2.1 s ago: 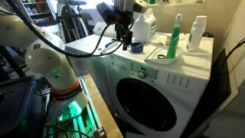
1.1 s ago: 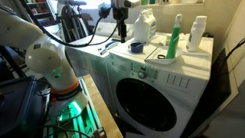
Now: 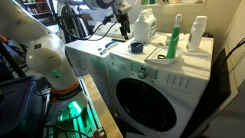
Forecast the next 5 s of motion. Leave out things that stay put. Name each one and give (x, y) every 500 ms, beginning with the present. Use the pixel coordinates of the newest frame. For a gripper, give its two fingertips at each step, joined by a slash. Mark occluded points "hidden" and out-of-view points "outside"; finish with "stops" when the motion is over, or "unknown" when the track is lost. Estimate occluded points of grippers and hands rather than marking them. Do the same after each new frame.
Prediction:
black pen: (140, 45) (140, 45) (140, 45) (140, 45) (140, 45) (140, 45) (140, 45) (140, 45) (140, 45) (141, 45) (142, 39)
gripper: (127, 40)/(129, 33) (134, 40)/(136, 34) (138, 39)/(140, 33) (145, 39)/(147, 36) (145, 40)/(148, 38) (145, 43)/(147, 41) (144, 42)/(144, 42) (143, 42)/(144, 42) (144, 43)/(145, 43) (146, 44)/(147, 44) (148, 41)/(149, 41)

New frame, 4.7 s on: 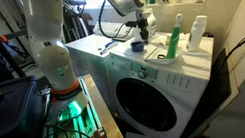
black pen: (141, 44) (141, 34) (126, 25) (118, 24) (103, 21) (96, 24) (96, 26) (96, 28) (96, 30) (95, 32) (95, 32)
gripper: (147, 44)/(147, 44) (149, 32)/(149, 32) (132, 23)/(132, 22) (125, 21)/(125, 21) (106, 16)/(106, 15) (102, 19)/(101, 18) (99, 24)/(98, 24) (101, 24)/(100, 23) (102, 29)/(101, 29) (101, 27)/(101, 26) (103, 23)/(102, 23)

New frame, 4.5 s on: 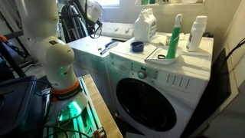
black pen: (95, 33) (95, 32) (96, 32) (96, 32) (96, 32) (96, 32) (99, 34) (100, 33) (99, 35) (98, 37) (98, 38)
gripper: (101, 27)/(100, 26) (103, 23)/(102, 22) (104, 23)/(103, 23) (104, 29)/(103, 29) (102, 30)/(101, 29) (99, 27)/(98, 27) (101, 29)/(100, 29) (103, 28)/(102, 28) (101, 29)/(100, 29) (101, 31)/(97, 30) (103, 31)/(95, 29)

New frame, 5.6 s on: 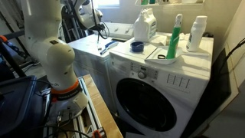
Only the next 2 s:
gripper: (103, 31)/(95, 30) (103, 30)/(97, 31) (101, 33)/(99, 33) stops

